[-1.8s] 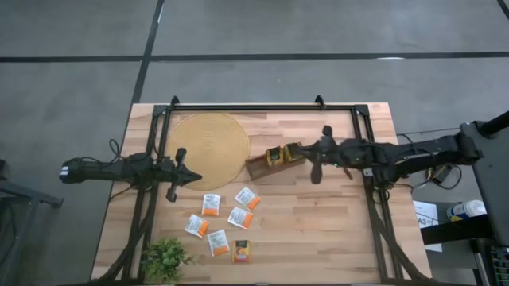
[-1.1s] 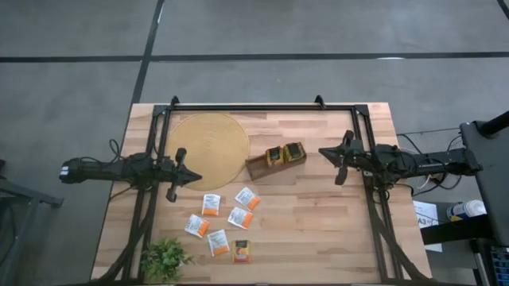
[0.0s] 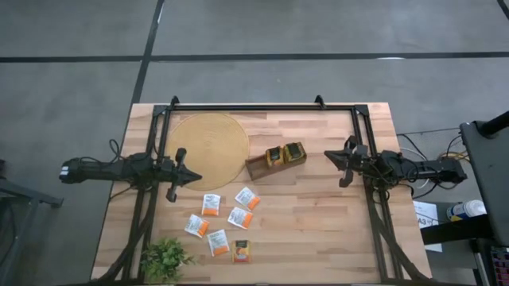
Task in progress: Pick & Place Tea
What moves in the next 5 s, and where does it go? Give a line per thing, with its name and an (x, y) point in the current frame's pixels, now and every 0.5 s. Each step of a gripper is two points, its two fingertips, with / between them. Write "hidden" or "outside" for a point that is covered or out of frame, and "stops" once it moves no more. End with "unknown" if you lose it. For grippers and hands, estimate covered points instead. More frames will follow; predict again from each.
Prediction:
robot's right gripper: (324, 152)/(324, 152) (324, 156)/(324, 156) (323, 159)/(323, 159) (324, 154)/(324, 154) (324, 154)/(324, 154) (324, 154)/(324, 154) (323, 159)/(323, 159) (322, 169)/(322, 169) stops

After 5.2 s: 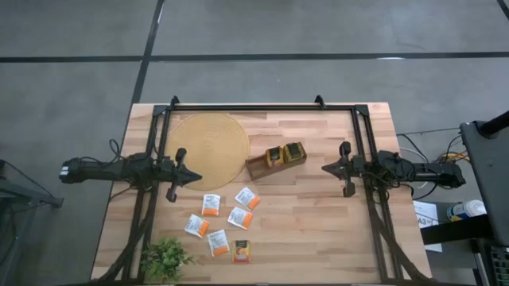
robot's left gripper: (201, 178)/(201, 178) (201, 178)/(201, 178) (200, 175)/(200, 175) (178, 157)/(177, 158) (156, 128)/(148, 140) (198, 143)/(189, 161) (228, 154)/(221, 172) (241, 178)/(236, 194) (249, 195)/(245, 210) (246, 206)/(239, 223) (240, 222)/(231, 238)

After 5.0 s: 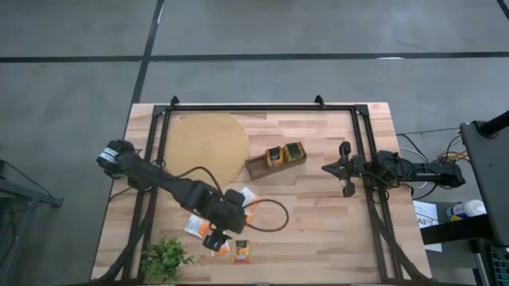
robot's left gripper: (240, 222)/(231, 238) (246, 238)/(239, 255) (243, 237)/(239, 253) (240, 235)/(238, 251) (245, 238)/(243, 254) (246, 241)/(244, 257) (245, 234)/(243, 250) (245, 237)/(244, 250) (245, 241)/(244, 246) (244, 243)/(244, 243) (242, 241)/(242, 241)

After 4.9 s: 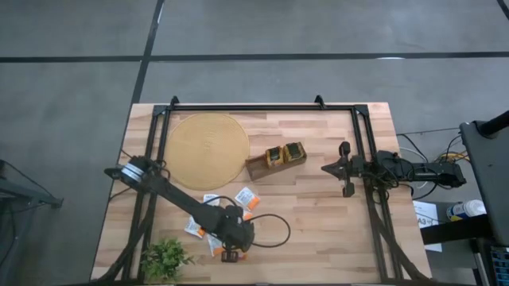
yellow and red tea packet: (239, 249) (240, 245) (241, 235) (241, 230) (241, 230) (241, 229) (241, 229) (242, 228) (242, 226) (241, 223) hidden
robot's left gripper: (242, 241)/(242, 241) (244, 237)/(244, 237) (245, 226)/(245, 226) (246, 217)/(246, 217) (249, 224)/(248, 230) (246, 219)/(243, 231) (247, 217)/(244, 229) (246, 216)/(244, 227) (245, 219)/(244, 223) (243, 216)/(243, 216) (259, 192)/(259, 192)

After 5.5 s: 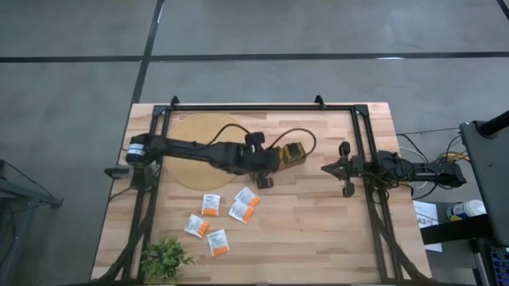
robot's left gripper: (272, 156)/(272, 156) (275, 150)/(275, 150) (273, 149)/(273, 149) (276, 147)/(276, 147) (275, 150)/(275, 150) (274, 148)/(275, 152) (272, 147)/(273, 152) (270, 157)/(270, 157) (256, 177)/(256, 177) (245, 184)/(248, 189) (241, 188)/(246, 195)

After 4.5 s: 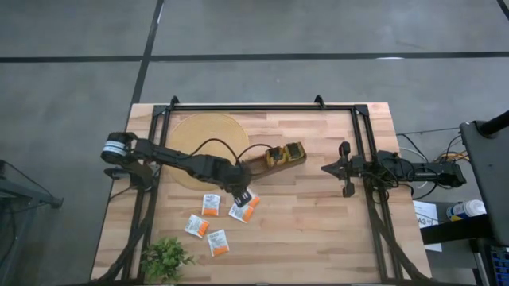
robot's left gripper: (245, 184)/(248, 189) (241, 188)/(246, 195) (242, 188)/(247, 195) (243, 187)/(248, 193) (243, 189)/(248, 196) (245, 194)/(246, 195) (244, 194)/(244, 194) (246, 194)/(247, 196) (241, 196)/(246, 201) stops

